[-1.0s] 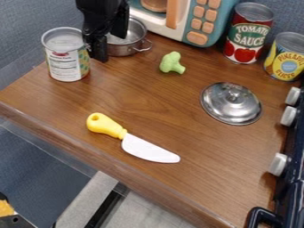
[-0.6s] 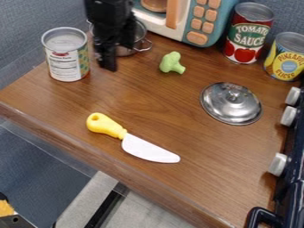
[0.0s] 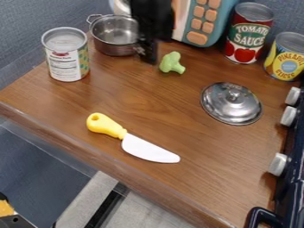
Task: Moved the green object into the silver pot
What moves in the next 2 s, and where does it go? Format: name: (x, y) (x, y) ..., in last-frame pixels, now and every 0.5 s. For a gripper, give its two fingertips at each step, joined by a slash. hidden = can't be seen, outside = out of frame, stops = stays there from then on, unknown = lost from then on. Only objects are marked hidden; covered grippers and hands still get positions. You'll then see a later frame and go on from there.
green toy broccoli: (172, 63) (172, 63) (172, 62) (147, 23) (121, 14)
black robot gripper: (151, 64)/(167, 41) (166, 74)/(182, 56) (170, 77)/(182, 61) (144, 39)/(156, 21) (119, 28)/(129, 11)

